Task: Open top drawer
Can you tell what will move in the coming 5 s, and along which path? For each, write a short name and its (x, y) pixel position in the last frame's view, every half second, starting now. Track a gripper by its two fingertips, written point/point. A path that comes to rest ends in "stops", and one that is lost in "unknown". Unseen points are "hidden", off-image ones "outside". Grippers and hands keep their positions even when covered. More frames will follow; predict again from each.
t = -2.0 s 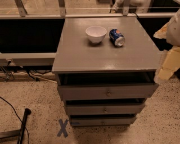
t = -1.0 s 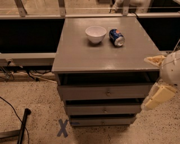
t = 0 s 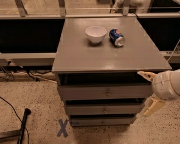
gray top drawer: (107, 85) (107, 85) (107, 85) (107, 85) (107, 85) (107, 85) (107, 85) (107, 86) (108, 87) (108, 89) (108, 89)
robot gripper: (137, 73)/(143, 116) (137, 73)/(144, 116) (135, 79)/(143, 119) (134, 83)/(142, 120) (133, 82)/(139, 117) (132, 79)/(137, 112) (130, 80)/(133, 105) (130, 81)/(131, 97) (130, 85)/(130, 94) (130, 87)/(131, 96) (130, 85)/(132, 100)

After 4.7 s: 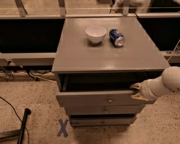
gray top drawer: (108, 89) (108, 89) (108, 89) (108, 89) (108, 89) (109, 91) (110, 96) stops
robot gripper: (130, 87)/(131, 96) (130, 84)/(132, 102) (129, 81)/(134, 108) (129, 81)/(134, 111) (129, 85)/(132, 105) (131, 91)/(133, 104) (135, 100)/(139, 111) (132, 94)/(146, 121) (130, 86)/(149, 121) (131, 88)/(139, 105) (130, 92)/(134, 100)

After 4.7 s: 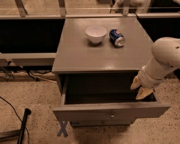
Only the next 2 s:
gray top drawer: (111, 96) (111, 96) (111, 96) (111, 99) (112, 104)
robot gripper: (131, 89)/(136, 99) (130, 94)/(134, 100) (129, 100)/(131, 101) (130, 106)/(132, 107) (134, 112)/(136, 114)

